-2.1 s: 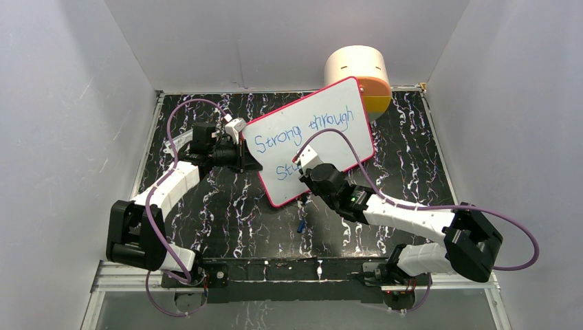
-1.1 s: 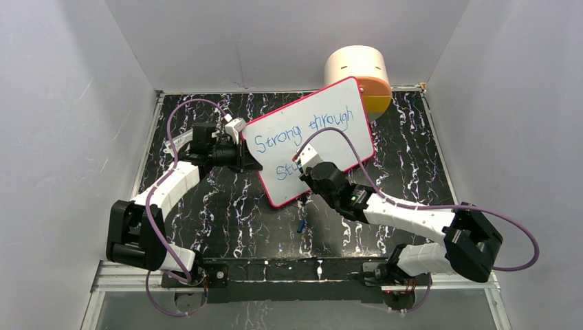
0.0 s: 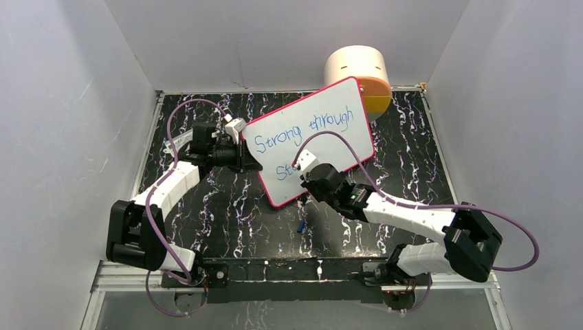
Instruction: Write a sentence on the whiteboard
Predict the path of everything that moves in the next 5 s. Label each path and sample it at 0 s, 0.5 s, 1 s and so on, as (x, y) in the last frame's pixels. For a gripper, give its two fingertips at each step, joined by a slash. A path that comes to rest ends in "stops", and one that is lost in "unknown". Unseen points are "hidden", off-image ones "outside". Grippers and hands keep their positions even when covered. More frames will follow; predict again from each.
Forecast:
white marker pen: (305, 180) (304, 180) (308, 174) (312, 169) stops
robot's right gripper: (312, 183)/(314, 181) (310, 185)/(311, 183) (309, 176)/(311, 175) (316, 171)/(318, 169) (315, 170)/(317, 169) (316, 168)/(318, 167) (314, 166)/(316, 164) (311, 166)/(314, 164) (311, 169)/(313, 167) (316, 171)/(318, 169) (316, 167)/(318, 165)

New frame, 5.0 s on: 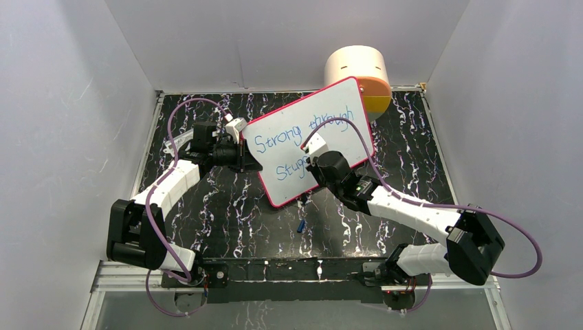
robot's right gripper: (316, 166)/(318, 165) (316, 166)/(318, 164) (317, 171)/(319, 170) (319, 178)/(321, 177) (315, 181)/(317, 179) (321, 171)/(323, 170) (325, 168)/(327, 167) (321, 164)/(323, 163) (316, 158)/(318, 156) (315, 157)/(317, 155) (317, 162)/(319, 161)

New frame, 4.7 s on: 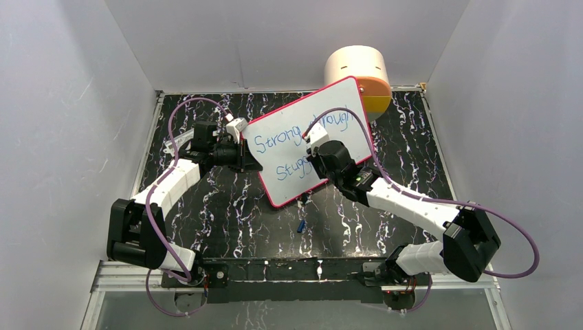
robot's right gripper: (316, 159)/(318, 158) (319, 166)/(321, 165) (323, 169)/(326, 168) (323, 164)/(325, 163) (322, 167)/(324, 165) (323, 166)/(325, 164) (322, 166)/(324, 165) (322, 166)/(324, 165) (325, 164)/(327, 163) (326, 163)/(328, 162) (324, 160)/(326, 158)

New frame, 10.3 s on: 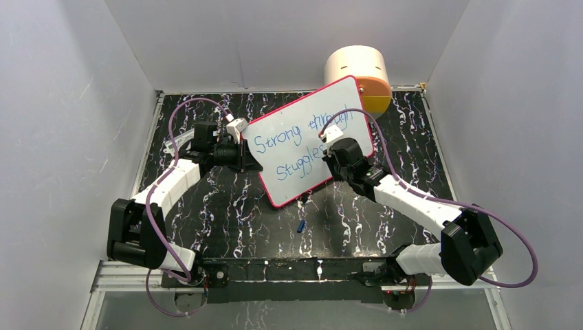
white marker pen: (327, 156) (326, 157) (326, 155) (332, 150) (334, 149) (334, 152) (343, 151) (363, 158) (373, 164) stops
robot's left gripper: (260, 167)/(261, 168) (260, 167)/(261, 168) (260, 167)/(261, 168) (260, 167)/(261, 168) (260, 168)/(261, 168) (260, 167)/(261, 168) (258, 167)/(261, 167) (240, 158)/(254, 161) (253, 188)/(268, 190) (272, 213)/(289, 219) (290, 220)/(301, 225)
robot's right gripper: (332, 166)/(334, 164) (331, 168)/(333, 166) (328, 166)/(330, 165) (334, 159)/(336, 158) (336, 161)/(338, 160) (336, 165)/(338, 164) (344, 156)/(346, 155) (363, 162)/(365, 161) (371, 168)/(374, 167) stops

